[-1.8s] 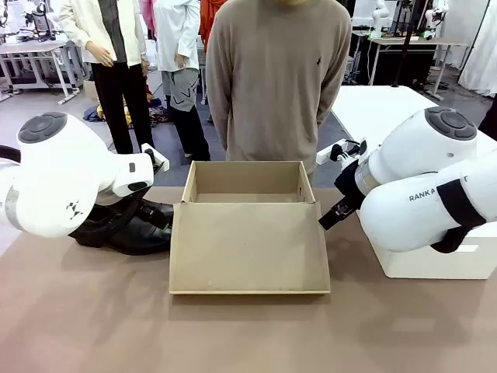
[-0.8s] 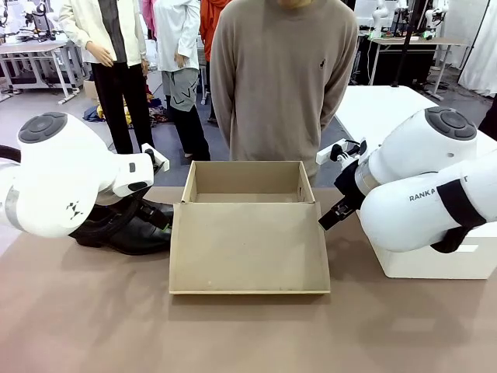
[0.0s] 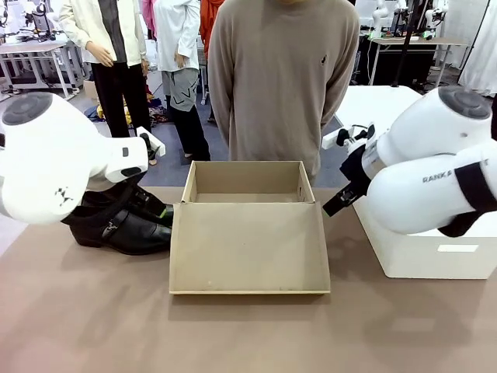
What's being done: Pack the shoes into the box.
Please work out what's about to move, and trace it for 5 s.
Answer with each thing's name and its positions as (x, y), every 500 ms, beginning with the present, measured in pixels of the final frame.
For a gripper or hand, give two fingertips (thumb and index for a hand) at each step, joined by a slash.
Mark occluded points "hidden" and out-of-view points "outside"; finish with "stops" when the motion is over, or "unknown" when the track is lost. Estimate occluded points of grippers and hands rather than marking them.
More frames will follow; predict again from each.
white tissue paper sheet: (429, 210) (429, 210) (429, 210) (429, 210) (429, 210) (429, 210) (427, 197) (408, 135) (379, 94) (335, 87) (245, 96)
hand on the left: outside outside outside outside outside outside outside outside (312, 96)/(327, 125) (286, 76)/(299, 89) (221, 33)/(233, 39)
hand on the right: outside outside outside outside outside (430, 191)/(445, 193) (454, 218)/(461, 218) outside outside (356, 27)/(348, 17) (295, 82)/(283, 78)
robot's left gripper: (162, 213)/(136, 197) (158, 196)/(135, 176) (135, 187)/(125, 163) (122, 182)/(121, 157) (121, 181)/(118, 156) (121, 182)/(119, 157) (121, 182)/(119, 157) (121, 182)/(119, 157) (105, 178)/(113, 154) (87, 163)/(100, 141) (81, 165)/(93, 143)
robot's right gripper: (353, 194)/(326, 212) (349, 174)/(323, 191) (363, 148)/(347, 168) (375, 147)/(367, 165) (376, 151)/(370, 168) stops

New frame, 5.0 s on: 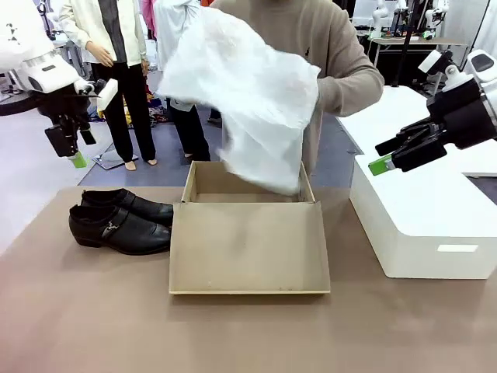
white tissue paper sheet: (245, 96) (252, 171) (251, 204) (253, 206) (255, 203) (255, 208) (254, 211) (256, 218) (256, 220) stops
hand on the left: (221, 33)/(233, 39) (216, 106)/(206, 123) (206, 124)/(208, 141) (221, 130)/(225, 147) (252, 176)/(251, 200) (261, 209)/(258, 234) (224, 171)/(215, 180) (212, 173)/(206, 182) (212, 186)/(205, 197) (215, 209)/(204, 221) (219, 234)/(203, 248)
hand on the right: (295, 82)/(283, 78) (297, 157)/(292, 167) (281, 186)/(280, 198) (276, 155)/(274, 162) (279, 125)/(274, 133) (271, 137)/(271, 145) (282, 165)/(291, 172) (291, 178)/(297, 187) (289, 189)/(294, 198) (284, 202)/(290, 216) (279, 216)/(287, 236)
robot's left gripper: (81, 165)/(93, 143) (83, 165)/(94, 144) (83, 167)/(95, 146) (86, 170)/(96, 151) (88, 179)/(99, 161) (98, 185)/(109, 168) (98, 185)/(109, 168) (99, 185)/(110, 167) (103, 186)/(114, 169) (107, 190)/(116, 174) (107, 195)/(116, 179)

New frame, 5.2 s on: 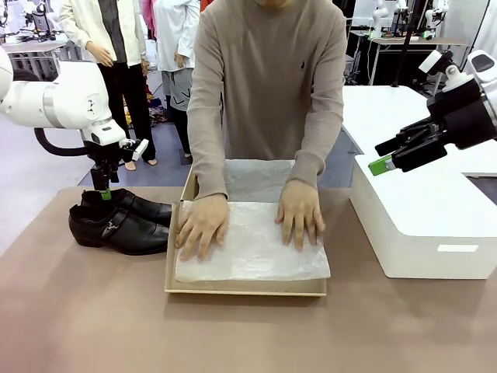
black leather shoe: (130, 210) (130, 210) (130, 210) (130, 210) (130, 209) (124, 204) (111, 180) (106, 153) (123, 138) (145, 137) (148, 139)
hand on the left: (221, 244)/(203, 259) (194, 266)/(179, 278) (199, 262)/(186, 272) (228, 159)/(217, 173) (210, 164)/(202, 173) (213, 157)/(207, 161) (228, 167)/(222, 176) outside outside outside outside
hand on the right: (277, 221)/(286, 244) (271, 251)/(269, 277) (265, 210)/(269, 225) (269, 167)/(268, 176) (283, 164)/(281, 175) (319, 156)/(319, 161) (327, 183)/(332, 186) outside outside outside outside
robot's left gripper: (107, 198)/(116, 182) (107, 203)/(116, 188) (108, 207)/(116, 195) (110, 204)/(113, 200) (111, 201)/(112, 201) (107, 198)/(107, 197) (92, 172)/(93, 172) (85, 144)/(86, 144) (107, 128)/(107, 128) (126, 130)/(127, 130) (125, 131)/(125, 130)

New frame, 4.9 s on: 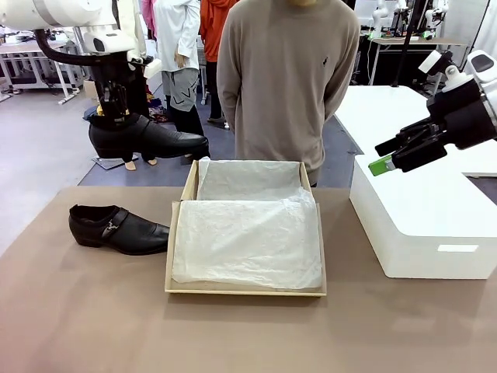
black leather shoe: (145, 139) (158, 138) (170, 137) (190, 143) (213, 150) (235, 157) (240, 159) (242, 162) (247, 171) (249, 178) (247, 182)
robot's left gripper: (125, 131)/(125, 131) (125, 132)/(125, 131) (145, 126)/(146, 126) (175, 137)/(175, 136) (203, 142)/(203, 142) (216, 147)/(217, 147) (216, 149)/(217, 148) (218, 152)/(218, 151) (227, 160)/(227, 159) (227, 166)/(227, 166) (226, 172)/(226, 171)

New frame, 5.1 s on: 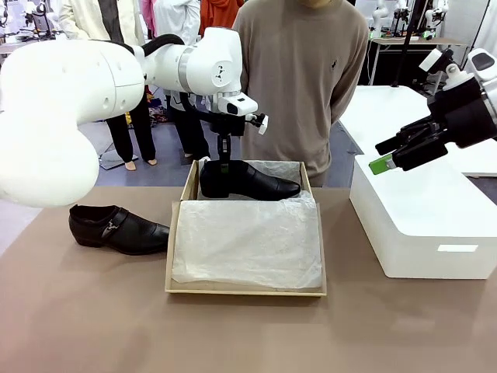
black leather shoe: (247, 183) (244, 187) (242, 193) (241, 199) (241, 199) (241, 199) (241, 199) (241, 199) (241, 199) (241, 192) (244, 183)
hand on the left: outside outside outside outside outside outside (235, 159)/(229, 166) (241, 143)/(238, 151) (228, 162)/(222, 175) (223, 176)/(218, 191) (228, 163)/(228, 184)
hand on the right: outside outside outside outside outside outside (324, 185)/(329, 190) (318, 180)/(321, 186) (268, 159)/(271, 175) (266, 186)/(270, 202) (273, 178)/(273, 194)
robot's left gripper: (225, 172)/(225, 172) (222, 178)/(222, 177) (221, 182)/(221, 181) (218, 178)/(216, 171) (207, 166)/(205, 155) (211, 167)/(208, 156) (211, 167)/(208, 155) (176, 153)/(179, 142) (132, 162)/(141, 147) (126, 170)/(136, 154) (126, 169)/(137, 153)

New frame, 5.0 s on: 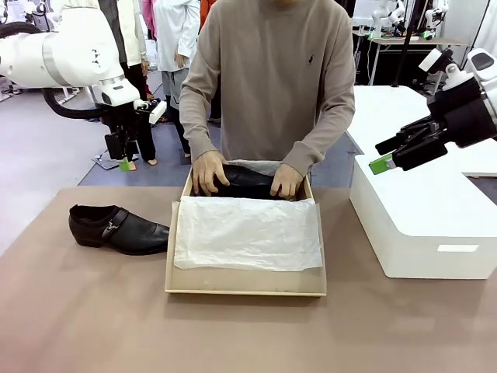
white tissue paper sheet: (248, 216) (248, 216) (248, 216) (248, 216) (248, 216) (248, 196) (247, 207) (246, 218) stops
hand on the left: (228, 163)/(228, 184) (233, 175)/(222, 194) (235, 164)/(227, 177) (239, 155)/(231, 159) (207, 159)/(189, 168) (210, 124)/(210, 130) (221, 158)/(214, 165) (232, 192)/(219, 200) (234, 181)/(224, 187) (234, 158)/(228, 162) (236, 159)/(230, 165)
hand on the right: (273, 178)/(273, 194) (268, 192)/(276, 197) (281, 172)/(286, 190) (327, 164)/(331, 174) (305, 164)/(311, 183) (295, 124)/(296, 134) (274, 153)/(278, 165) (253, 182)/(260, 196) (284, 179)/(288, 190) (327, 168)/(328, 176) (326, 175)/(326, 183)
robot's left gripper: (126, 169)/(137, 153) (126, 169)/(137, 153) (114, 167)/(125, 151) (79, 182)/(93, 162) (82, 198)/(95, 178) (81, 195)/(95, 175) (89, 200)/(101, 182) (95, 209)/(104, 192) (97, 213)/(108, 198) (96, 214)/(108, 199) (98, 220)/(109, 203)

